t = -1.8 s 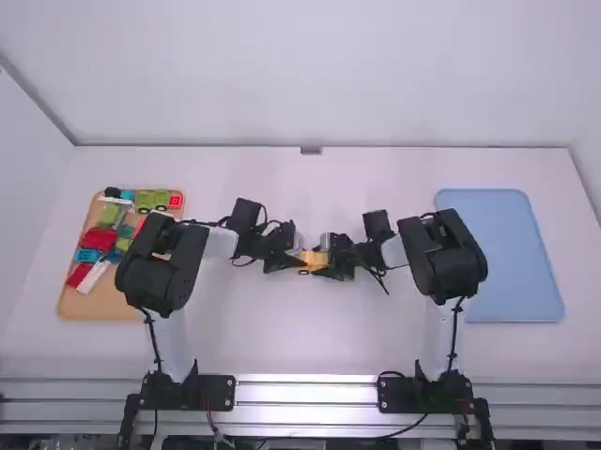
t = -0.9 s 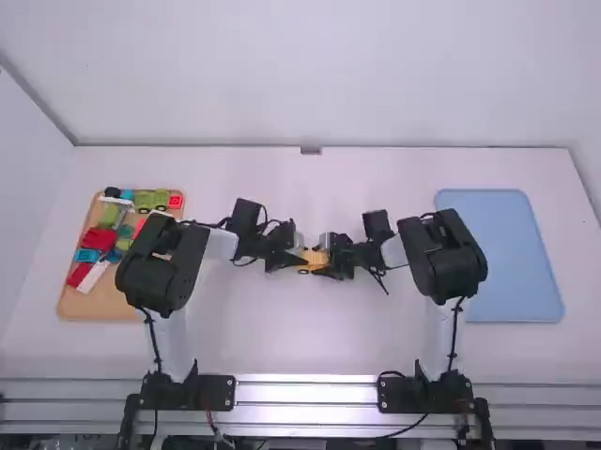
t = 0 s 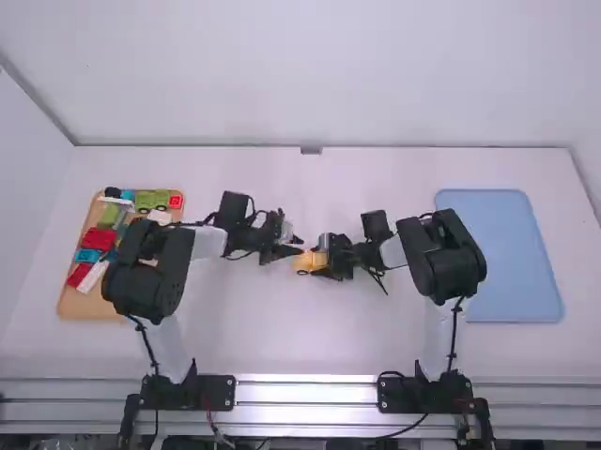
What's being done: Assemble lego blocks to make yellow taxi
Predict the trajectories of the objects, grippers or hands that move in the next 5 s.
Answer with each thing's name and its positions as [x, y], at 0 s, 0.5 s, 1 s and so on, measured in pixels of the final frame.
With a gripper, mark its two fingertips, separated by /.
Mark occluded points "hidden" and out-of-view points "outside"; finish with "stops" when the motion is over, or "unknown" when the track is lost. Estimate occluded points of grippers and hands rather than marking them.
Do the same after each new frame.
robot's left gripper: [304, 243]/[304, 251] [310, 260]/[310, 260] [310, 266]/[310, 266] [309, 259]/[309, 259] [308, 258]/[308, 258] [310, 258]/[310, 258] [301, 224]/[304, 247] [259, 183]/[281, 208] [216, 196]/[246, 199] [171, 200]/[209, 192] [147, 206]/[187, 192]
robot's right gripper: [312, 271]/[312, 252] [311, 271]/[312, 252] [312, 271]/[312, 251] [312, 271]/[312, 252] [312, 271]/[312, 252] [313, 270]/[313, 251] [312, 271]/[312, 251] [313, 275]/[317, 244] [330, 264]/[338, 228] [327, 245]/[337, 207] [326, 243]/[336, 206]

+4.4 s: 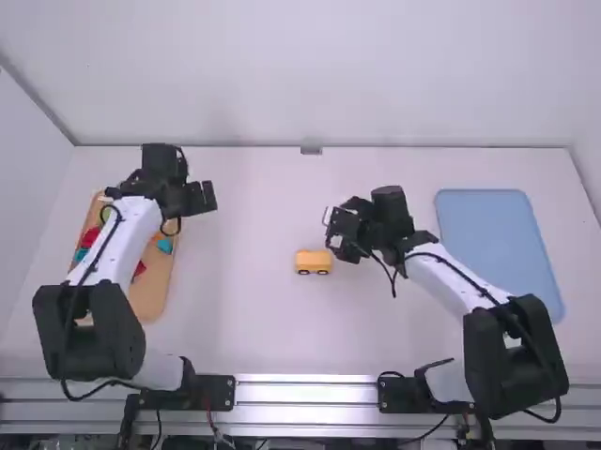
orange lego brick: [153, 235] [153, 235] [153, 235] [153, 235] [153, 235] [153, 235] [153, 235] hidden hidden hidden [185, 183]
robot's left gripper: [175, 208]/[213, 199] [152, 211]/[192, 199] [122, 203]/[161, 183] [123, 220]/[158, 200] [139, 234]/[163, 216] [148, 245]/[166, 231] [151, 245]/[164, 233] [152, 245]/[163, 236] [154, 239]/[161, 233] [144, 227]/[152, 221] [185, 191]/[194, 189]
robot's right gripper: [330, 244]/[340, 207] [326, 243]/[336, 206] [326, 243]/[336, 206] [325, 244]/[336, 206] [325, 243]/[336, 206] [325, 243]/[336, 206] [321, 246]/[330, 208] [322, 245]/[332, 207] [322, 245]/[332, 207] [322, 245]/[331, 207] [301, 209]/[321, 174]

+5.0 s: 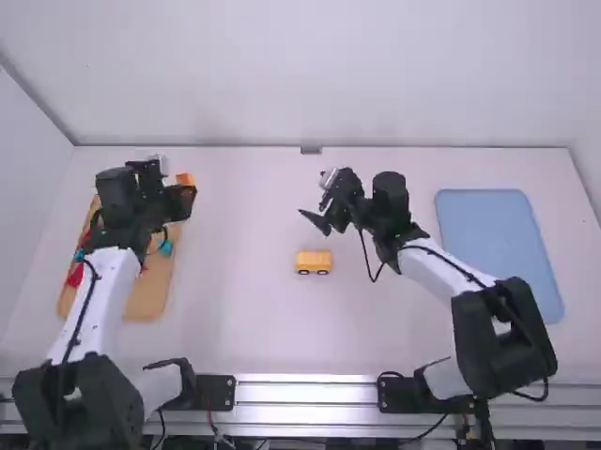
orange lego brick: [185, 183] [233, 191] [282, 200] [283, 197] [283, 197] [284, 196] [283, 195] [290, 188] [298, 180] [304, 186] [305, 212]
robot's left gripper: [185, 191]/[194, 189] [256, 197]/[262, 202] [282, 200]/[285, 207] [284, 198]/[287, 206] [285, 200]/[287, 208] [284, 198]/[287, 206] [284, 197]/[287, 206] [284, 198]/[287, 206] [281, 189]/[291, 219] [252, 203]/[278, 214] [213, 199]/[248, 202]
robot's right gripper: [301, 209]/[321, 174] [292, 201]/[292, 171] [287, 207]/[281, 187] [287, 206]/[281, 186] [282, 206]/[277, 191] [282, 206]/[278, 191] [288, 201]/[284, 188] [284, 201]/[281, 191] [285, 195]/[283, 187] [305, 182]/[310, 178] [303, 210]/[311, 204]

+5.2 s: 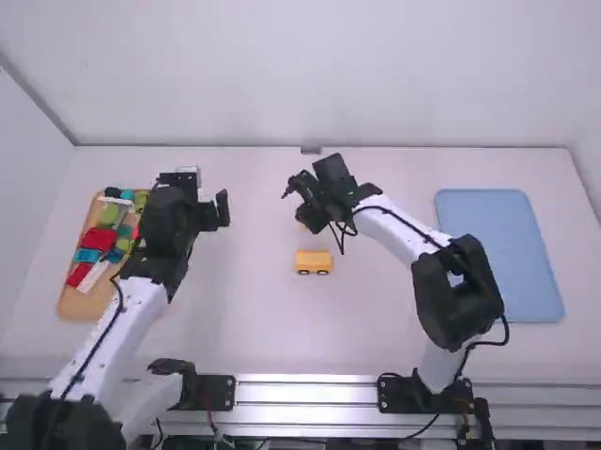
orange lego brick: [305, 222] hidden hidden [269, 262] [269, 262] [269, 262] [269, 262] [269, 262] [269, 262] [270, 262] [274, 257]
robot's left gripper: [185, 192]/[226, 192] [147, 218]/[193, 209] [124, 233]/[171, 218] [123, 237]/[171, 220] [122, 236]/[169, 219] [139, 229]/[187, 221] [209, 204]/[244, 224] [269, 231]/[274, 266] [267, 242]/[267, 273] [268, 256]/[268, 272] [269, 255]/[270, 264]
robot's right gripper: [298, 215]/[305, 209] [268, 229]/[272, 220] [264, 262]/[265, 253] [264, 265]/[265, 251] [263, 267]/[265, 239] [271, 216]/[283, 184] [296, 214]/[318, 182] [321, 240]/[340, 209] [324, 243]/[339, 209] [322, 244]/[336, 210] [325, 249]/[340, 216]

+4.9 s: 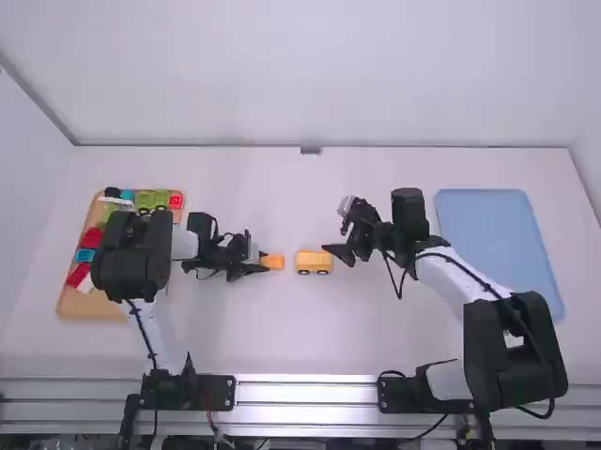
orange lego brick: [272, 262] [279, 236] [300, 244] [304, 251] [305, 256] [306, 262] [310, 262] stops
robot's left gripper: [269, 259]/[270, 267] [276, 231]/[277, 242] [297, 240]/[297, 250] [300, 250]/[300, 260] [303, 252]/[304, 262] [305, 259]/[305, 269] stops
robot's right gripper: [323, 246]/[338, 212] [326, 262]/[337, 226] [320, 274]/[324, 240] [312, 277]/[314, 246] [311, 272]/[313, 253] [312, 275]/[312, 255] stops

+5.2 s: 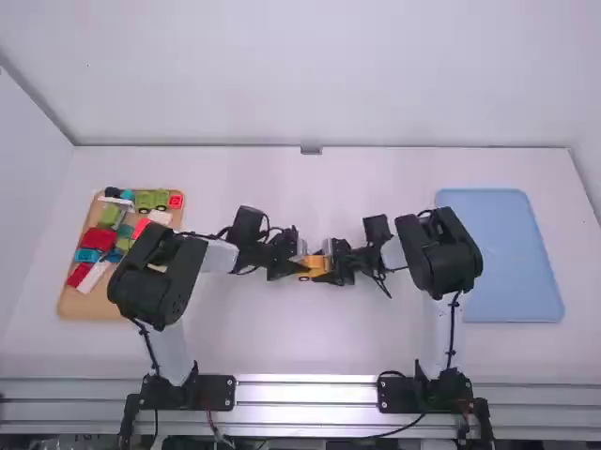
yellow lego car base with wheels: [314, 268] [316, 268] [316, 268] [316, 268] [314, 268] [313, 269] [313, 269] [320, 260] [377, 211] [472, 217] [476, 251]
orange lego brick: [313, 262] [315, 262] [315, 262] [315, 262] [313, 263] [312, 263] [312, 263] [319, 254] [377, 205] [474, 211] hidden
robot's left gripper: [309, 260]/[310, 269] [312, 259]/[313, 269] [312, 260]/[313, 270] [313, 259]/[313, 269] [313, 258]/[313, 268] [312, 259]/[313, 271] [303, 249]/[305, 266] [262, 217]/[272, 249] [225, 214]/[254, 227] [198, 218]/[233, 216] [194, 218]/[229, 212]
robot's right gripper: [312, 277]/[311, 258] [314, 276]/[313, 257] [314, 276]/[313, 257] [314, 276]/[313, 257] [314, 276]/[313, 257] [312, 277]/[311, 258] [311, 277]/[311, 258] [314, 272]/[315, 254] [368, 222]/[381, 208] [460, 221]/[482, 222] [468, 236]/[502, 244]

